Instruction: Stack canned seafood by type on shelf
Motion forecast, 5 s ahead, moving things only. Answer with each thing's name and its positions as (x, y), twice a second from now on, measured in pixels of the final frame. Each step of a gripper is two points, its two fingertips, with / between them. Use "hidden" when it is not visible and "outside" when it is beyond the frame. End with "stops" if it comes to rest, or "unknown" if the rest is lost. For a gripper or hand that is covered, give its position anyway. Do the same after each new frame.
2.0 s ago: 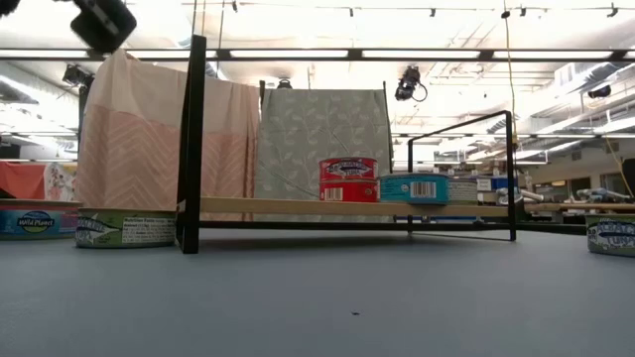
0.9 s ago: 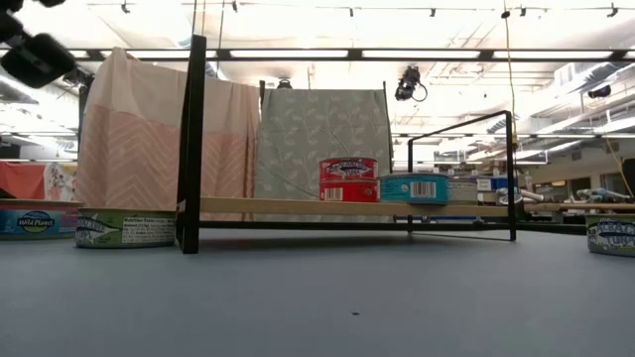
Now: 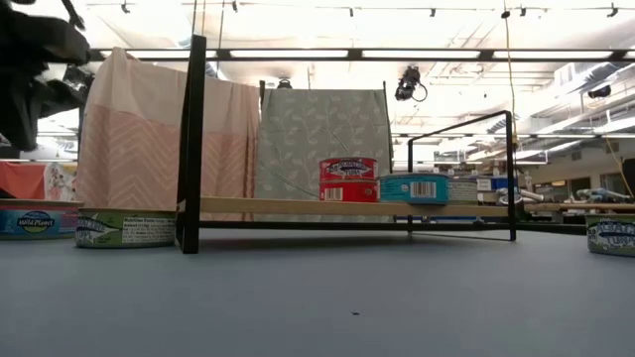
blue and pink Wild Planet can: (36, 219) (36, 219) (47, 220) (78, 220) (114, 219) (126, 219) (131, 219) (132, 217) (112, 209) (95, 202) (95, 202)
robot's left gripper: (26, 149)/(26, 149) (61, 189)/(61, 189) (71, 208)/(71, 208) (74, 215)/(74, 215) (66, 221)/(66, 221) (101, 190)/(101, 190) (117, 176)/(117, 176) (103, 197)/(103, 197) (88, 211)/(88, 211) (50, 232)/(50, 232) (42, 132)/(41, 132)

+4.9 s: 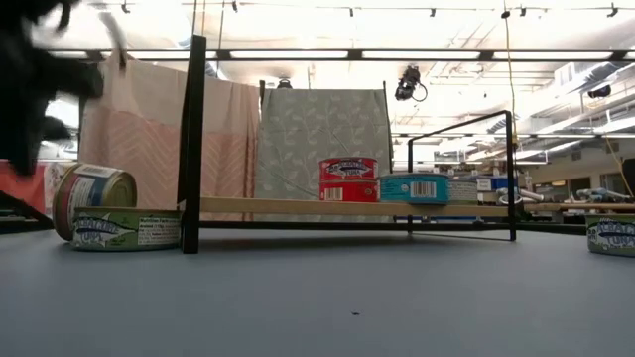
wooden shelf with black frame: (349, 188) (349, 188) (349, 188) (349, 188) (349, 188) (349, 188) (349, 188) (349, 188) (349, 188) (355, 161) (351, 172)
red tuna can: (348, 170) (348, 170) (348, 170) (348, 170) (348, 170) (348, 170) (348, 170) (348, 170) (348, 170) (357, 151) (422, 173)
red tuna can: (348, 192) (348, 192) (348, 192) (348, 192) (348, 192) (348, 192) (348, 192) (348, 192) (348, 192) (356, 171) (419, 191)
teal can: (413, 188) (413, 188) (413, 188) (413, 188) (413, 188) (413, 188) (413, 188) (413, 188) (413, 188) (424, 172) (473, 190)
grey-labelled can: (453, 191) (453, 191) (453, 191) (453, 191) (453, 191) (453, 191) (453, 191) (453, 191) (453, 191) (460, 183) (512, 220)
robot's left gripper: (22, 184)/(22, 183) outside (116, 93)/(69, 96) (119, 123)/(41, 124) (121, 143)/(39, 141) (126, 166)/(42, 164) (114, 182)/(34, 177) (112, 196)/(42, 194) (107, 194)/(76, 194) (154, 126)/(129, 128) (146, 131)/(111, 129)

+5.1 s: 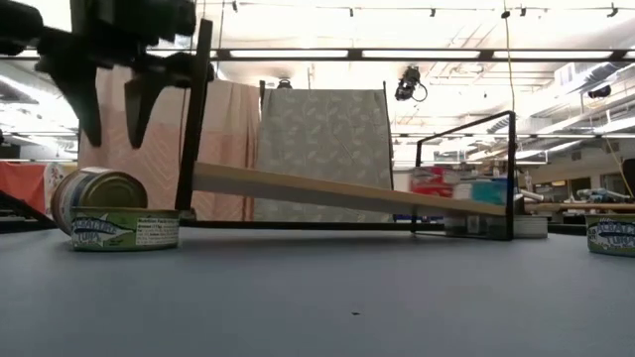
blue and pink Wild Planet can: (99, 203) (99, 203) (99, 203) (99, 203) (99, 203) (99, 203) (102, 204) (106, 204) (109, 204) (116, 204) (109, 204)
green albacore tuna can: (125, 229) (125, 229) (125, 229) (125, 229) (125, 229) (125, 229) (125, 229) (125, 229) (125, 229) (123, 229) (64, 204)
wooden shelf with black frame: (350, 175) (350, 175) (350, 175) (350, 175) (350, 175) (350, 175) (350, 175) (350, 175) (350, 175) (350, 175) (345, 187)
red tuna can: (435, 178) (451, 211) (459, 224) stops
teal can: (483, 193) (507, 226) stops
grey-labelled can: (522, 227) (544, 226) stops
robot's left gripper: (136, 147)/(100, 146) (111, 159)/(74, 156) (49, 151)/(7, 142) (25, 146)/outside (83, 157)/(62, 148) (89, 189)/(89, 189) (84, 202)/(84, 202) (57, 208)/(57, 208) (96, 190)/(96, 190) (88, 217)/(88, 217) (36, 230)/(36, 230)

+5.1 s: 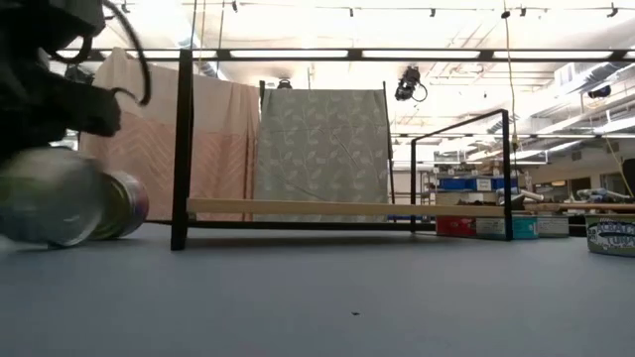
green albacore tuna can: (50, 197) (30, 198) (30, 198) (30, 198) (30, 198) (26, 198) (37, 172) (79, 108) (121, 43) (147, 4) hidden
robot's left gripper: (14, 226)/(14, 226) outside outside outside (38, 125)/outside (70, 159)/outside (39, 184)/outside (17, 207)/outside (73, 138)/(32, 136) outside outside

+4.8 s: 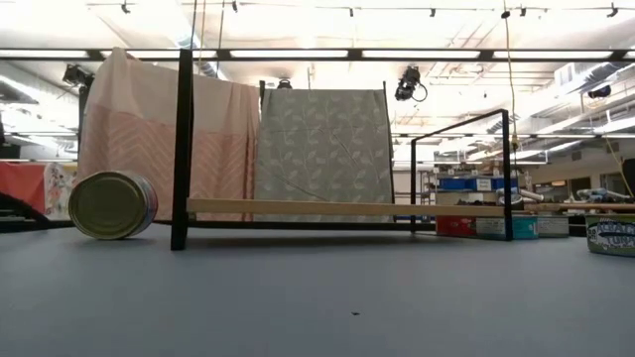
green albacore tuna can: hidden hidden (430, 73) (426, 127) (444, 148) (446, 158) (442, 166) (438, 174) (437, 179) (431, 187) (433, 192)
robot's left gripper: outside outside (431, 93)/(442, 74) (417, 138)/(429, 122) (449, 169)/(460, 150) (431, 181)/(442, 165) (437, 171)/(449, 151) (432, 179)/(452, 150) (427, 187)/(455, 148) (406, 203)/(435, 167) (400, 194)/(428, 162)

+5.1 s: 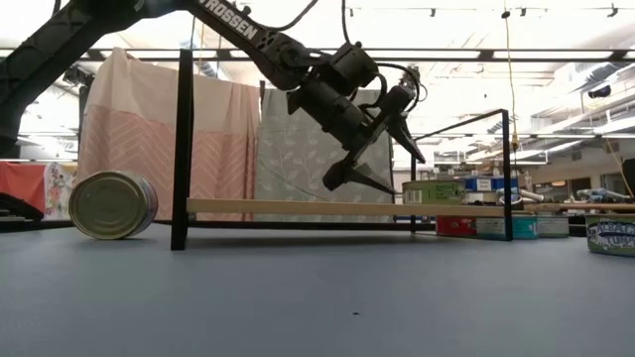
robot's left gripper: (397, 192)/(425, 161) (431, 82)/(446, 43) outside outside outside outside (192, 2)/outside (195, 7)/outside outside outside outside
robot's right gripper: outside outside outside outside outside outside outside outside outside (524, 117)/(524, 117) (523, 120)/(524, 119)

